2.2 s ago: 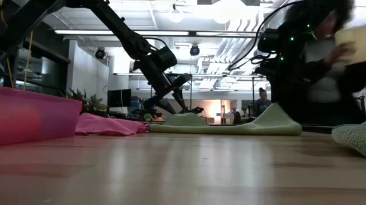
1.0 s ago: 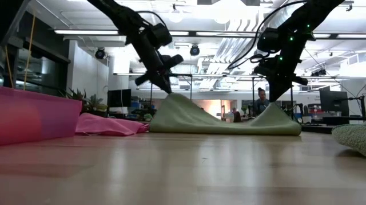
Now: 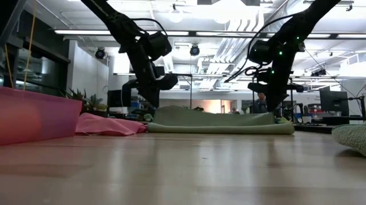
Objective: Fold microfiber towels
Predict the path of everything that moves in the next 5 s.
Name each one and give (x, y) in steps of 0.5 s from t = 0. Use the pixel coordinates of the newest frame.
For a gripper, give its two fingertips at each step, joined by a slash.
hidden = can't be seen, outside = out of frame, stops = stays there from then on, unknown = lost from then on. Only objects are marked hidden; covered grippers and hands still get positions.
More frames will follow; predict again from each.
green microfiber towel: (220, 122) (220, 125) (221, 128) (221, 129) (221, 129) (221, 129) (222, 129) stops
robot's left gripper: (158, 106)/(158, 106) (160, 104)/(160, 104) (156, 104)/(159, 104) (162, 90)/(167, 89) (173, 73)/(176, 69) (164, 105)/(162, 106) (154, 128)/(151, 131) (167, 129)/(163, 132) (163, 116)/(160, 118) (161, 123)/(159, 125) (158, 132)/(157, 134)
robot's right gripper: (269, 111)/(269, 111) (269, 111)/(269, 111) (268, 111)/(270, 111) (262, 103)/(270, 103) (237, 70)/(242, 76) (236, 70)/(242, 76) (237, 71)/(243, 77) (244, 79)/(250, 84) (257, 88)/(262, 93) (254, 87)/(258, 91) (260, 93)/(263, 98)

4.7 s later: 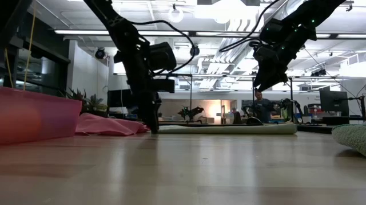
robot's left gripper: (158, 130)/(156, 132) (157, 133)/(156, 134) (156, 134)/(156, 134) (156, 134)/(156, 134) (156, 134)/(156, 134) (156, 134)/(156, 134) (155, 134)/(155, 134) (149, 136)/(149, 136) (139, 116)/(139, 116) (147, 113)/(147, 113) (155, 112)/(155, 112)
robot's right gripper: (254, 87)/(258, 91) (266, 105)/(267, 110) (289, 127)/(285, 129) (286, 128)/(282, 128) (289, 129)/(285, 128) (295, 137)/(291, 137) (293, 137)/(292, 137) (306, 135)/(306, 135) (309, 113)/(309, 113) (292, 113)/(292, 113) (287, 119)/(287, 119)

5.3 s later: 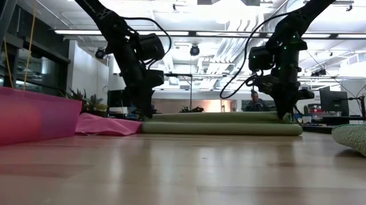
green microfiber towel: (221, 125) (220, 125) (220, 127) (220, 127) (220, 128) (220, 128) (220, 128) (222, 128) (236, 128) (241, 128) (242, 129)
robot's left gripper: (150, 117)/(150, 117) (150, 117)/(150, 117) (151, 117)/(151, 117) (156, 113)/(157, 113) (163, 97)/(166, 95) (163, 115)/(165, 113) (170, 123)/(172, 122) (174, 126)/(177, 125) (190, 130)/(193, 130) (194, 124)/(196, 124) (186, 120)/(189, 119)
robot's right gripper: (284, 119)/(284, 119) (281, 119)/(283, 119) (275, 117)/(286, 118) (275, 117)/(286, 117) (276, 105)/(285, 107) (263, 110)/(272, 117) (283, 127)/(295, 130) (296, 131)/(308, 131) (293, 124)/(305, 125) (299, 113)/(313, 116) (298, 122)/(312, 125)

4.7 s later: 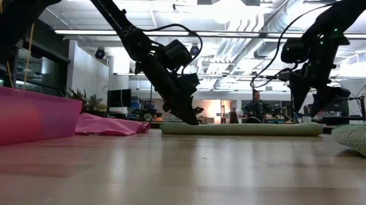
green microfiber towel: (242, 129) (242, 129) (248, 129) (254, 127) (255, 125) (251, 124) (245, 121) (239, 120) (232, 121) (227, 121) (224, 122)
robot's left gripper: (194, 124)/(196, 124) (182, 122)/(184, 122) (179, 127)/(182, 127) (171, 111)/(173, 111) (173, 134)/(173, 134) (180, 133)/(180, 133) (183, 132)/(183, 132) (185, 131)/(185, 131) (186, 130)/(186, 130) stops
robot's right gripper: (297, 112)/(311, 116) (302, 130)/(316, 132) (310, 138)/(316, 138) (314, 120)/(314, 120) (306, 109)/(307, 109) (292, 105)/(292, 105) (262, 96)/(263, 96) (243, 97)/(243, 97) (223, 99)/(223, 99) (210, 103)/(210, 103) (207, 107)/(207, 107)

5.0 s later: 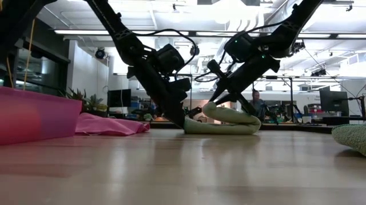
green microfiber towel: (224, 122) (222, 122) (222, 124) (221, 124) (220, 125) (216, 126) (214, 125) (214, 125) (214, 125) (213, 125) (201, 126)
robot's left gripper: (187, 129)/(187, 129) (188, 128)/(188, 128) (187, 122)/(187, 122) (199, 90)/(199, 90) (219, 103)/(219, 103) (194, 125)/(194, 125) (183, 110)/(183, 110) (184, 100)/(186, 100) (208, 111)/(208, 117) (202, 121)/(200, 129) (188, 130)/(184, 138)
robot's right gripper: (207, 107)/(207, 107) (200, 98)/(206, 106) (203, 82)/(210, 94) (234, 97)/(242, 104) (245, 115)/(247, 116) (241, 128)/(241, 128) (241, 112)/(242, 112) (252, 89)/(256, 93) (251, 89)/(258, 96) (254, 92)/(261, 98) (253, 92)/(260, 98)

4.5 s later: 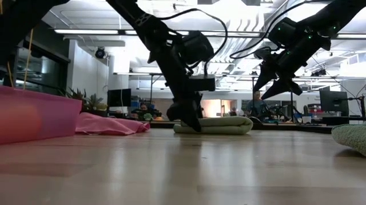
green microfiber towel: (213, 125) (201, 126) (188, 127) (177, 127) (169, 128) (169, 129) (172, 126) (152, 61) (108, 47) (59, 48) (20, 48)
robot's left gripper: (202, 121)/(200, 129) (188, 130)/(184, 138) (164, 139)/(159, 143) (150, 142)/(131, 150) (140, 138)/(122, 143) (148, 135)/(140, 148) (152, 136)/(152, 136) (146, 41)/(146, 41) (59, 8)/(59, 7) outside outside
robot's right gripper: (254, 92)/(261, 98) (253, 92)/(260, 98) (252, 91)/(259, 98) (251, 90)/(259, 97) (249, 88)/(257, 97) (248, 87)/(257, 96) (249, 86)/(257, 95) stops

